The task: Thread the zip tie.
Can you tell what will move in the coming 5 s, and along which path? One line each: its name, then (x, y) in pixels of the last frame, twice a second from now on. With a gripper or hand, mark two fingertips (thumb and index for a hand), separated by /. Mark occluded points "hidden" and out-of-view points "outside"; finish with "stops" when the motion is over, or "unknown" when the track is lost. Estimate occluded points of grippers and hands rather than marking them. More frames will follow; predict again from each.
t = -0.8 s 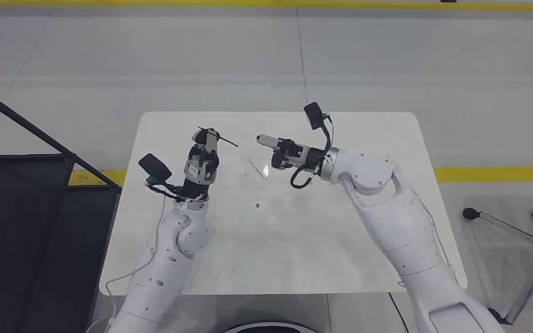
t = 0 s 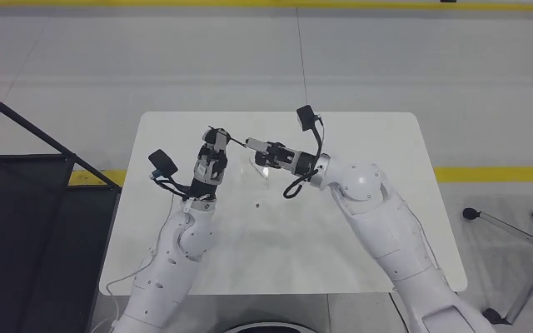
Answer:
black zip tie: (227, 137) (232, 137) (232, 137) (233, 138) (239, 131) (252, 125) (257, 136) (254, 143) stops
robot's left gripper: (221, 128)/(221, 128) (227, 129)/(227, 129) (227, 129)/(227, 129) (227, 129)/(228, 129) (217, 126)/(236, 136) (184, 125)/(198, 134) (200, 131)/(202, 133) (219, 137)/(193, 127) (238, 144)/(210, 129) (244, 140)/(227, 130) (242, 137)/(234, 132)
robot's right gripper: (248, 140)/(259, 152) (245, 140)/(250, 146) (241, 142)/(246, 146) (242, 144)/(243, 145) (249, 138)/(249, 138) (267, 132)/(267, 133) (272, 144)/(272, 144) (269, 153)/(269, 153) stops

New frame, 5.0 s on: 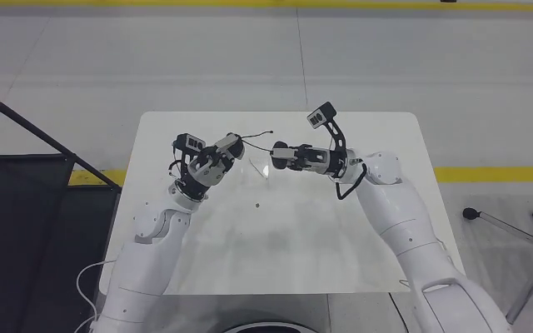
black zip tie: (253, 142) (257, 139) (263, 138) (268, 139) (259, 142) (247, 148) (248, 150) (261, 152) (259, 166) (256, 168) (254, 170)
robot's left gripper: (242, 137)/(234, 132) (237, 135)/(237, 135) (232, 138)/(232, 137) (229, 141)/(229, 141) (235, 145)/(230, 142) (208, 142)/(186, 130) (165, 145)/(151, 133) stops
robot's right gripper: (270, 151)/(270, 152) (276, 146)/(276, 146) (295, 137)/(295, 137) (309, 134)/(309, 134) (292, 148)/(292, 148) (275, 145)/(275, 145) (257, 149)/(258, 149) (266, 158)/(267, 158) (260, 172)/(260, 172) (251, 176)/(261, 168) (242, 170)/(267, 155)

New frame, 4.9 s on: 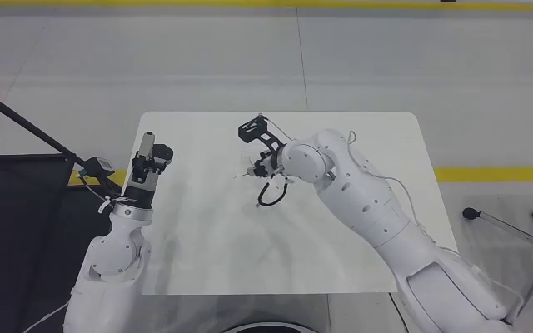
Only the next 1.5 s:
robot's right gripper: (245, 172)/(265, 159) (248, 148)/(284, 127) (296, 129)/(325, 115) unknown

